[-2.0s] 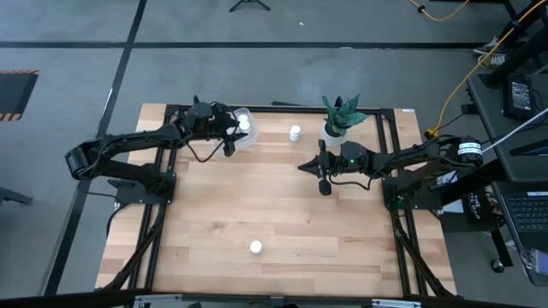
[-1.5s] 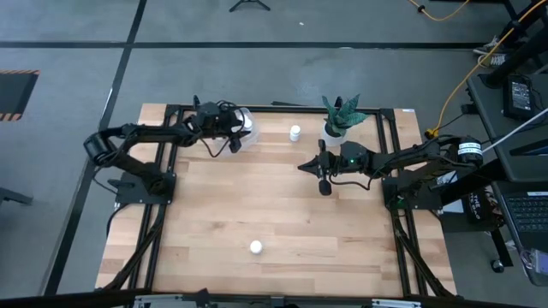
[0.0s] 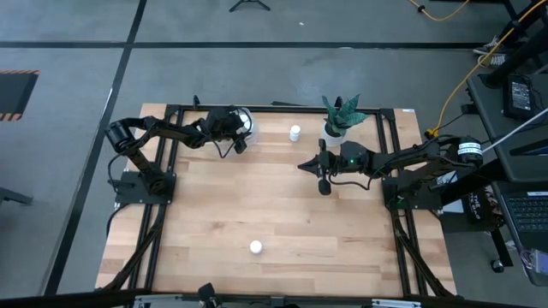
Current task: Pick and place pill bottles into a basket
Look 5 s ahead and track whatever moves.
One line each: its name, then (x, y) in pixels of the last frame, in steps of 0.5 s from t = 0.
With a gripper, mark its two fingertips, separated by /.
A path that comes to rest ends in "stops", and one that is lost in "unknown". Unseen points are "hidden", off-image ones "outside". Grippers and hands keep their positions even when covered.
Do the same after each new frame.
robot's left gripper: (246, 126)/(250, 133) (246, 126)/(251, 134) (247, 126)/(251, 135) (247, 125)/(251, 134) (247, 127)/(251, 137) (243, 149)/(244, 160) (244, 180)/(241, 186) (235, 201)/(235, 201) (232, 207)/(232, 207) (231, 213)/(231, 213) (232, 214)/(232, 214)

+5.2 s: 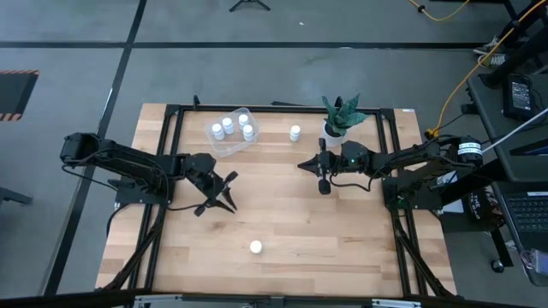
robot's left gripper: (237, 210)/(235, 212) (240, 207)/(231, 217) (243, 208)/(235, 219) (247, 221)/(240, 233) (257, 228)/(251, 240) (255, 238)/(248, 249) (257, 238)/(250, 250) (259, 237)/(251, 250) stops

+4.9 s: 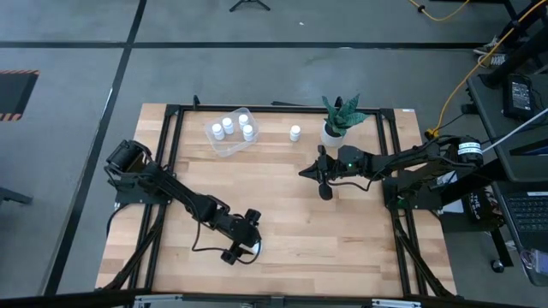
white pill bottle: (256, 247) (256, 247) (255, 247) (259, 222) (259, 198) (247, 190) (239, 171) (236, 150) (236, 134) stops
robot's left gripper: (261, 239)/(253, 252) (261, 239)/(254, 250) (258, 242)/(253, 250) (258, 218)/(255, 226) (257, 200)/(255, 208) (250, 186)/(248, 194) (239, 166)/(239, 175) (236, 146)/(238, 154) (233, 129)/(236, 137) stops

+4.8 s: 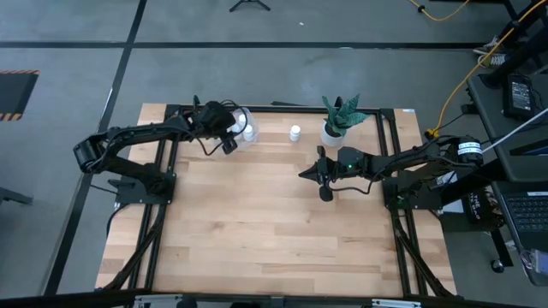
robot's left gripper: (233, 127)/(237, 133) (236, 128)/(240, 134) (234, 130)/(238, 136) (233, 132)/(238, 139) (232, 130)/(237, 137) (235, 128)/(238, 136) (241, 156)/(241, 157) (244, 169)/(244, 169) stops
robot's right gripper: (299, 176)/(299, 176) (299, 175)/(299, 175) (299, 175)/(299, 175) (299, 175)/(299, 175) (299, 175)/(299, 175) (299, 175)/(299, 175) (300, 177)/(300, 177) (299, 171)/(299, 171) (305, 160)/(305, 160) (297, 165)/(297, 165) (295, 161)/(301, 155)

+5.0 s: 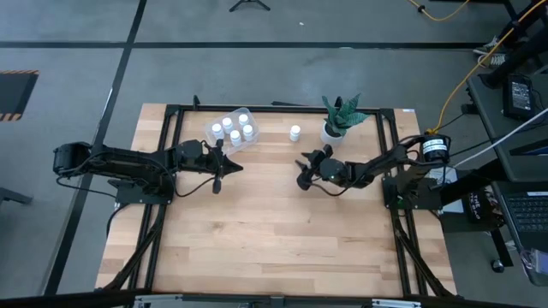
white pill bottle: (295, 133) (295, 133) (294, 133) (292, 132) (289, 130) (287, 129) (285, 128) stops
robot's right gripper: (295, 161)/(301, 155) (288, 157)/(299, 147) (286, 149)/(297, 142) (287, 142)/(299, 136) (282, 142)/(293, 135) (282, 140)/(293, 133) (280, 139)/(291, 132) (280, 136)/(291, 131) (281, 135)/(288, 131) (282, 137)/(287, 134) (281, 140)/(286, 136)

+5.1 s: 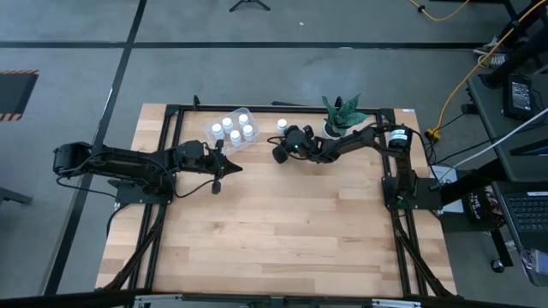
robot's right gripper: (280, 139)/(285, 136) (278, 138)/(283, 134) (276, 138)/(287, 130) (277, 139)/(288, 131) (281, 138)/(293, 131) (279, 136)/(290, 128) (278, 133)/(290, 126) (278, 133)/(289, 126) (277, 134)/(288, 127) (279, 132)/(290, 125) (275, 130)/(286, 123)

